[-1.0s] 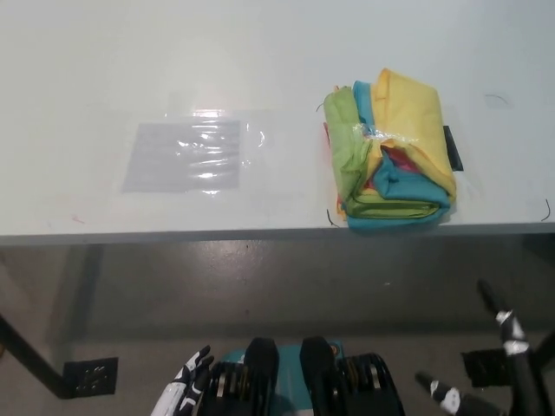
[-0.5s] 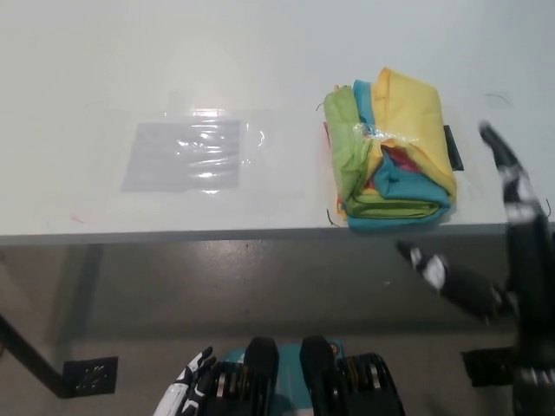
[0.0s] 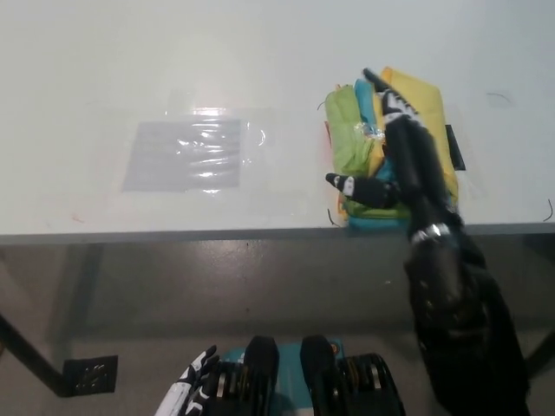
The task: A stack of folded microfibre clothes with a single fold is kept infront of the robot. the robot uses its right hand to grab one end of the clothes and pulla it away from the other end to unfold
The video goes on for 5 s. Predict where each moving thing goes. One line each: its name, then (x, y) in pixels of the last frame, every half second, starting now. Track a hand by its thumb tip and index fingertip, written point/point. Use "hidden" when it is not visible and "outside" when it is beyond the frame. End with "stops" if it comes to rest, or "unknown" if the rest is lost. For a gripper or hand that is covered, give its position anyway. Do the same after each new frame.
stack of microfibre cloths: (393, 151) (393, 152) (399, 153) (398, 162) (404, 165) (436, 169) (453, 171) stops
left hand: (217, 368)/(215, 346) (218, 365)/(217, 343) (222, 362)/(217, 336) (220, 358)/(218, 327) (219, 359)/(219, 328) (221, 361)/(218, 332) (222, 363)/(215, 336) (222, 363)/(213, 339) (220, 363)/(213, 337) (216, 363)/(212, 334) (217, 357)/(216, 326)
right hand: (327, 177)/(364, 70) (332, 188)/(360, 102) (352, 169)/(375, 122) (372, 137)/(393, 118) (397, 131)/(417, 119) outside outside outside (441, 363)/(531, 273) (436, 336)/(553, 297) (423, 343)/(553, 323)

